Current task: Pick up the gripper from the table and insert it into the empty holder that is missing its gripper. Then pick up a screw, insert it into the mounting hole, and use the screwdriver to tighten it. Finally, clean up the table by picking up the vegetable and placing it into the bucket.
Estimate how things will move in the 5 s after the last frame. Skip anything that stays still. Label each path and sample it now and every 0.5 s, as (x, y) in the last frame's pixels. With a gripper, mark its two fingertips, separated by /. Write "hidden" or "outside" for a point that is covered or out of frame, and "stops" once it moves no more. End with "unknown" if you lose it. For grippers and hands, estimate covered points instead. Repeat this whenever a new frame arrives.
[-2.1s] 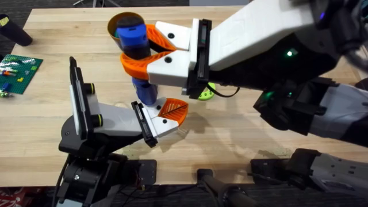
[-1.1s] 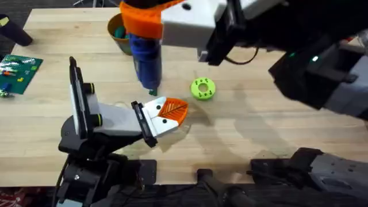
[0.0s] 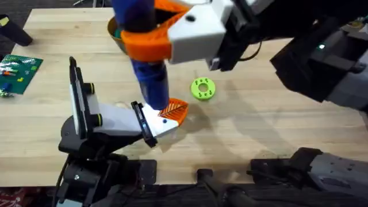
blue electric screwdriver: (145, 45) (143, 48) (140, 50) (142, 46) (149, 47) (145, 49) (142, 51) stops
right gripper: (122, 35)/(127, 12) (124, 52)/(127, 25) (122, 54)/(125, 29) (125, 51)/(129, 26) (132, 48)/(136, 24) (128, 50)/(132, 27) (125, 52)/(129, 29) stops

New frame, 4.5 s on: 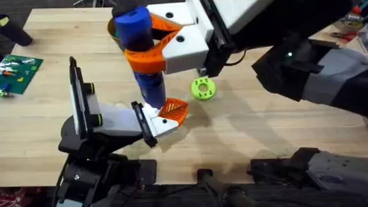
blue electric screwdriver: (142, 53) (142, 52) (142, 52) (142, 52) (142, 51) (142, 51) (141, 52) (139, 50) (139, 46) (152, 3) (222, 3)
right gripper: (125, 53)/(129, 30) (125, 52)/(129, 30) (125, 52)/(129, 30) (125, 51)/(129, 29) (125, 51)/(128, 29) (125, 51)/(128, 29) (124, 52)/(128, 30) (121, 49)/(125, 28) (120, 43)/(124, 22) outside outside

